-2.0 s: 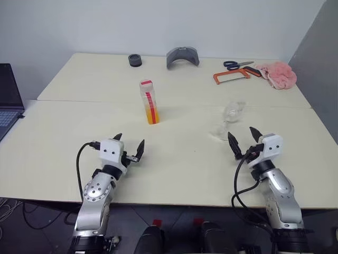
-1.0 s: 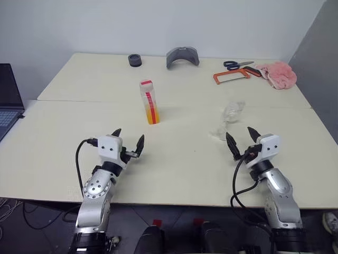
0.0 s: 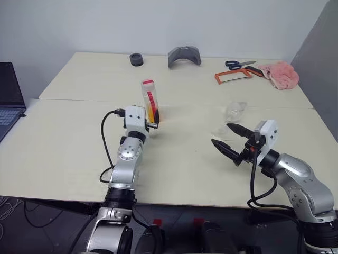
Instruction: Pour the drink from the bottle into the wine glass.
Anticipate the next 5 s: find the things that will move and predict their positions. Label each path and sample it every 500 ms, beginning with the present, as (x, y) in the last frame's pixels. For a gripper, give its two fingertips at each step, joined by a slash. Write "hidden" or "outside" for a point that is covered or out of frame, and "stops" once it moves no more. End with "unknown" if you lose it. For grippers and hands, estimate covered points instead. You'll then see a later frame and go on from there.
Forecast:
clear bottle of orange drink: (150, 103) (150, 103) (150, 103) (150, 103) (150, 103) (151, 103) (166, 115) (182, 129) (187, 140) (190, 141) (193, 142)
bottle cap with red stripe: (148, 84) (148, 84) (148, 84) (148, 84) (148, 84) (147, 85) (164, 95) (182, 109) (189, 122) (192, 125) (194, 126)
left gripper: (135, 106)/(157, 108) (137, 101)/(160, 102) (137, 95)/(160, 95) (136, 92)/(159, 92) (135, 87)/(158, 87) (140, 88)/(156, 88) (163, 96)/(175, 102) (185, 109)/(194, 121) (193, 120)/(199, 138) (197, 123)/(202, 141) (200, 124)/(205, 142)
right gripper: (211, 139)/(226, 124) (207, 142)/(219, 124) (203, 145)/(215, 125) (202, 145)/(214, 124) (202, 145)/(214, 124) (202, 145)/(214, 124) (200, 140)/(212, 120) (195, 134)/(209, 113) (185, 132)/(200, 112) (185, 131)/(196, 113) (189, 133)/(190, 117)

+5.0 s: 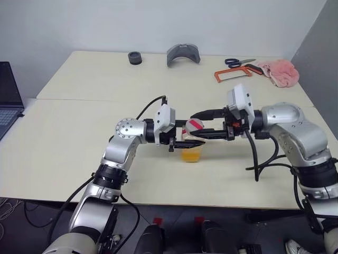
clear bottle of orange drink: (193, 142) (188, 139) (187, 137) (187, 137) (188, 140) (193, 144) (193, 138) (194, 138) (195, 139) (196, 140) (194, 137)
bottle cap with red stripe: (194, 126) (189, 122) (188, 120) (188, 120) (189, 124) (194, 129) (193, 122) (193, 122) (193, 124) (193, 126) (192, 123)
left gripper: (201, 124)/(205, 142) (196, 119)/(201, 137) (194, 118)/(199, 135) (194, 118)/(199, 136) (195, 122)/(199, 140) (201, 127)/(204, 145) (198, 120)/(203, 138) (200, 120)/(205, 138) (200, 121)/(205, 140) (200, 125)/(204, 144) (199, 121)/(203, 139)
right gripper: (189, 133)/(190, 117) (192, 132)/(200, 105) (177, 122)/(195, 102) (179, 123)/(188, 111) (181, 129)/(186, 115) (188, 136)/(194, 118) (184, 125)/(205, 106) (180, 123)/(201, 107) (181, 124)/(194, 112) (183, 134)/(189, 117) (184, 133)/(195, 110)

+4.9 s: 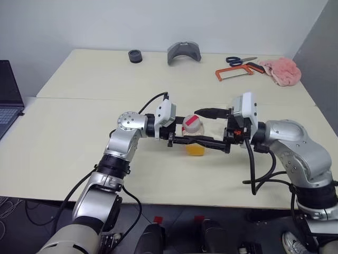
right gripper: (184, 136)/(194, 112) (183, 125)/(198, 104) (189, 127)/(203, 105) (183, 126)/(196, 105) (188, 128)/(202, 107) (193, 128)/(207, 108) (197, 127)/(210, 107) (198, 126)/(211, 107) stops

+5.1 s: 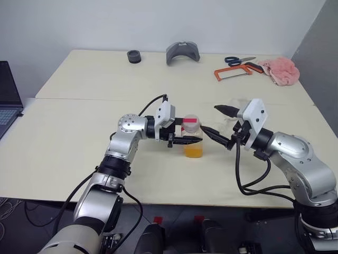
clear bottle of orange drink: (193, 138) (193, 138) (193, 138) (193, 138) (193, 138) (193, 138) (194, 138) (194, 138) (192, 137) (191, 138) (183, 129)
bottle cap with red stripe: (191, 123) (191, 123) (191, 123) (191, 123) (191, 123) (192, 123) (192, 124) (192, 122) (200, 119) (211, 112) (249, 156)
left gripper: (199, 121)/(203, 139) (199, 121)/(203, 139) (198, 121)/(202, 139) (198, 121)/(202, 139) (198, 121)/(203, 139) (199, 121)/(203, 139) (200, 122)/(204, 140) (200, 121)/(204, 139) (199, 122)/(204, 140) (199, 123)/(203, 140) (188, 113)/(195, 128)
right gripper: (200, 125)/(214, 106) (199, 121)/(214, 103) (204, 129)/(217, 109) (196, 132)/(208, 110) (190, 132)/(201, 110) (183, 131)/(195, 109) (180, 129)/(189, 112) (181, 125)/(187, 113) (188, 120)/(195, 109) (200, 114)/(207, 103) (239, 153)/(251, 148)

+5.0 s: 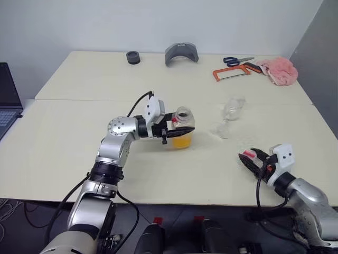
clear bottle of orange drink: (183, 129) (143, 104) (111, 103) (108, 103) (108, 103) (108, 103) (108, 103) (103, 104) stops
clear wine glass: (230, 115) (227, 115) (233, 116) (230, 115) (230, 115) (230, 115) (230, 116) (226, 115) (225, 111) (225, 105) (226, 115)
left gripper: (188, 113)/(195, 128) (137, 92)/(152, 96) (99, 90)/(117, 91) (91, 92)/(118, 95) (93, 113)/(118, 115) (114, 138)/(135, 145) (144, 136)/(157, 152) (164, 134)/(171, 157) stops
right gripper: (239, 153)/(251, 148) (220, 148)/(236, 131) (155, 135)/(167, 113) (152, 138)/(163, 116) (163, 146)/(175, 126) (194, 126)/(210, 116) (218, 119)/(223, 113) (232, 125)/(221, 115) (227, 121)/(220, 114) (223, 118)/(221, 113) (223, 125)/(229, 123)

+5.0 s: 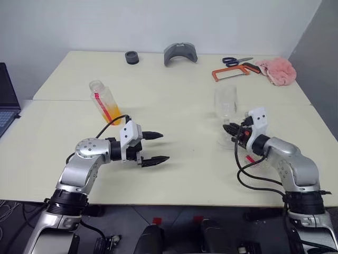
clear wine glass: (226, 115) (227, 119) (183, 103) (173, 111) (177, 111) (175, 112) (174, 112) (176, 112) stops
left gripper: (163, 135)/(170, 157) (160, 128)/(170, 147) (129, 121)/(146, 135) (121, 118)/(140, 130) (121, 113)/(140, 126) (122, 109)/(141, 123) (125, 111)/(143, 125) (109, 114)/(130, 124) (94, 117)/(117, 123) (94, 106)/(117, 111) (97, 99)/(120, 103)
right gripper: (223, 125)/(229, 123) (220, 130)/(227, 128) (178, 115)/(185, 112) (169, 123)/(177, 119) (163, 128)/(180, 116) (162, 130)/(180, 118) (174, 135)/(187, 121) (176, 139)/(190, 121) (178, 142)/(192, 122) (178, 140)/(193, 118) (176, 143)/(189, 120)

